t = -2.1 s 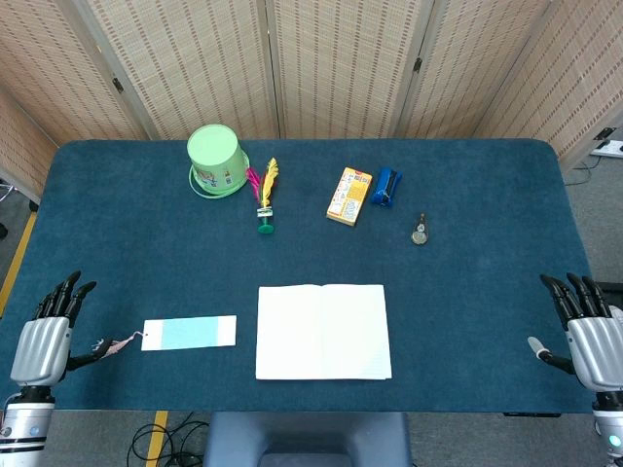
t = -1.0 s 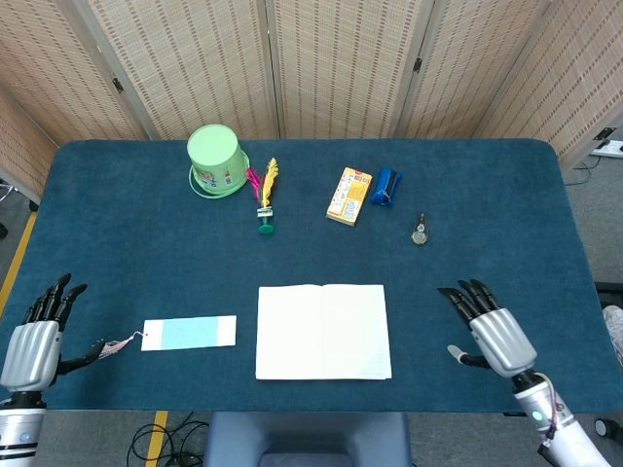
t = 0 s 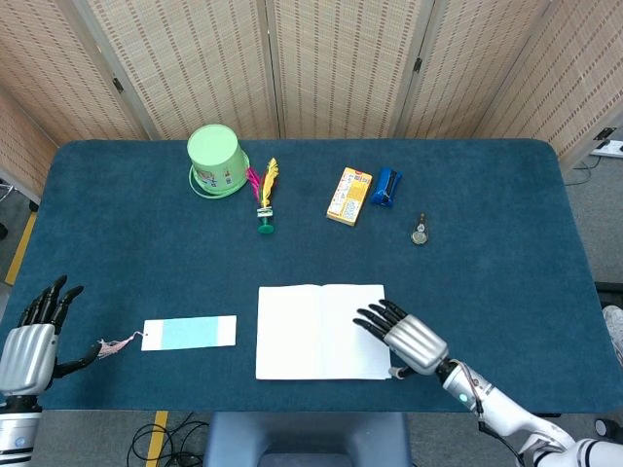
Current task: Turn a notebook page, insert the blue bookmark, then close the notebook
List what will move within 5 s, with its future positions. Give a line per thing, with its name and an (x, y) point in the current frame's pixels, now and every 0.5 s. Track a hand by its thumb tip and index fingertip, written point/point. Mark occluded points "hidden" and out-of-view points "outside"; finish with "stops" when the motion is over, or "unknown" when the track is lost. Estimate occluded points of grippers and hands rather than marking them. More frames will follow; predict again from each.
white lined notebook: (322, 332) (322, 332) (319, 331) (301, 326) (286, 321) (279, 317) (275, 315) (284, 318) (331, 319) (325, 330) (321, 333)
blue bookmark with pink tassel: (189, 333) (189, 333) (189, 333) (187, 332) (180, 329) stops
left robot hand: (101, 343)/(83, 287) (103, 345)/(86, 289) (104, 345)/(87, 289) (100, 346)/(82, 290) (97, 347)/(78, 290) (94, 348)/(75, 291) (92, 349)/(72, 292) (89, 350)/(68, 293) stops
right robot hand: (390, 371)/(353, 320) (397, 354)/(367, 303) (386, 351)/(354, 300) (367, 348)/(334, 299) (348, 348)/(315, 302) (333, 344)/(310, 318) (319, 341)/(309, 338) (324, 339)/(316, 335) (362, 335)/(355, 331) (322, 340)/(311, 339) (290, 345)/(279, 346)

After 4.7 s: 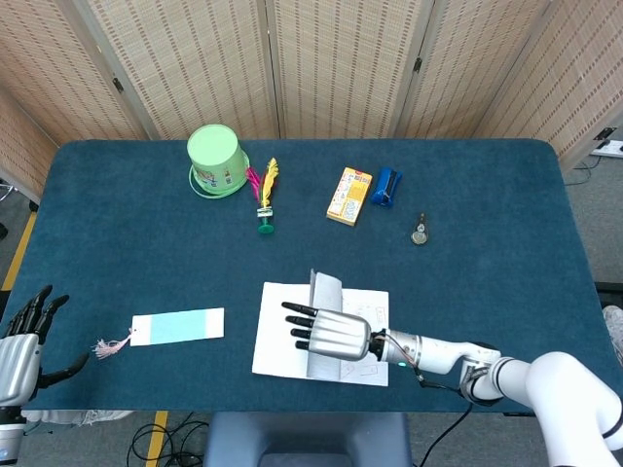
right robot hand: (306, 343)/(295, 344) (279, 345)/(268, 347) (261, 338)/(222, 329) (339, 325)/(290, 294) (322, 333)/(273, 305) (309, 333)/(260, 304) (297, 335)/(247, 306) (285, 336)/(240, 313) (287, 332)/(248, 314) (328, 331)/(291, 310) (365, 340)/(325, 313)

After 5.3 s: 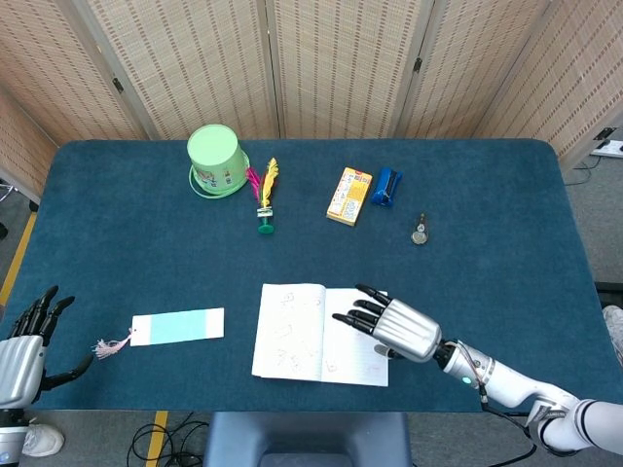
left robot hand: (93, 355)/(74, 298) (98, 354)/(79, 298) (96, 355)/(77, 299) (96, 355)/(79, 299) (108, 345)/(96, 288) (152, 341)/(161, 293) (187, 350)/(202, 307) (188, 349)/(202, 304) (182, 350)/(194, 307) (184, 350)/(195, 309) (188, 350)/(198, 311)
right robot hand: (375, 347)/(333, 315) (370, 360)/(327, 329) (344, 350)/(303, 321) (337, 345)/(298, 318) (360, 326)/(320, 292) (430, 310)/(398, 265) (440, 311)/(412, 265) (442, 314)/(415, 266) stops

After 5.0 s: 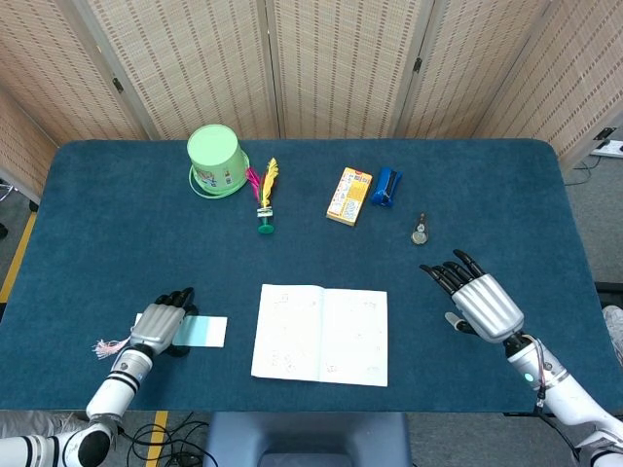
blue bookmark with pink tassel: (181, 330) (184, 331) (191, 323) (217, 312) (268, 312) (290, 292) (311, 305) (333, 333) stops
left robot hand: (188, 350)/(198, 311) (191, 349)/(201, 312) (197, 342)/(209, 307) (219, 333)/(239, 299) (266, 334)/(294, 304) (289, 313)/(317, 282) (313, 326)/(341, 298) (339, 355)/(366, 330) (297, 327)/(331, 282) (221, 297)/(237, 239) (185, 304)/(194, 243)
right robot hand: (446, 314)/(420, 266) (448, 314)/(423, 265) (451, 307)/(429, 257) (457, 297)/(438, 246) (462, 294)/(444, 242) (464, 295)/(446, 242) (465, 296)/(448, 243) (466, 298)/(450, 245) (453, 309)/(431, 259) (418, 337)/(386, 298) (355, 348)/(317, 317)

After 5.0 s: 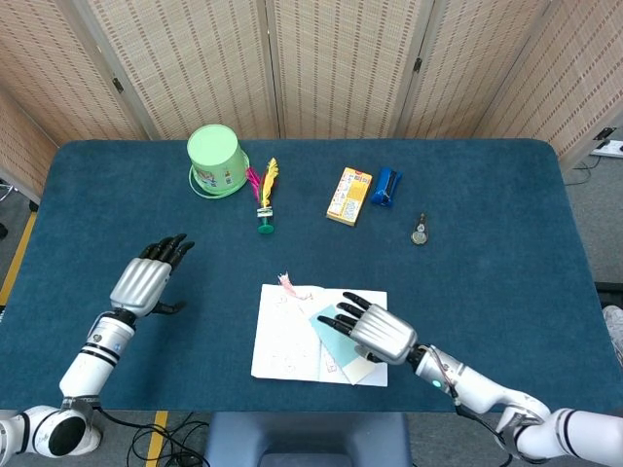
left robot hand: (185, 304)/(194, 243) (168, 311)/(174, 251) (163, 315)/(166, 254) (162, 320)/(166, 259) (162, 324)/(167, 262) (162, 326)/(168, 264) (162, 328)/(169, 267) (160, 329)/(166, 269) (156, 330)/(161, 269) stops
right robot hand: (355, 348)/(317, 317) (330, 344)/(288, 317) (318, 337)/(280, 310) (333, 328)/(294, 299) (348, 321)/(312, 289) (367, 346)/(324, 308) (375, 358)/(330, 318) (368, 364)/(322, 327) (356, 364)/(310, 329) (352, 347)/(310, 314) (349, 319)/(316, 289)

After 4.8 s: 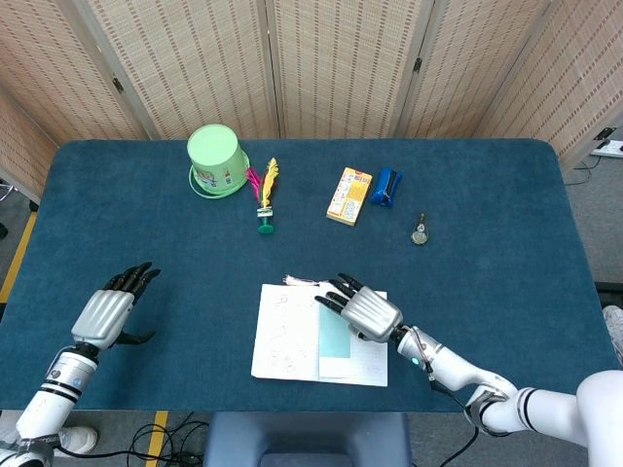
right robot hand: (349, 328)/(314, 298) (348, 306)/(317, 275) (349, 310)/(317, 281) (351, 315)/(319, 286) (350, 319)/(317, 287) (341, 359)/(300, 323) (334, 386)/(288, 349) (331, 390)/(283, 354) (327, 387)/(280, 352) (333, 380)/(285, 345) (367, 361)/(323, 320)

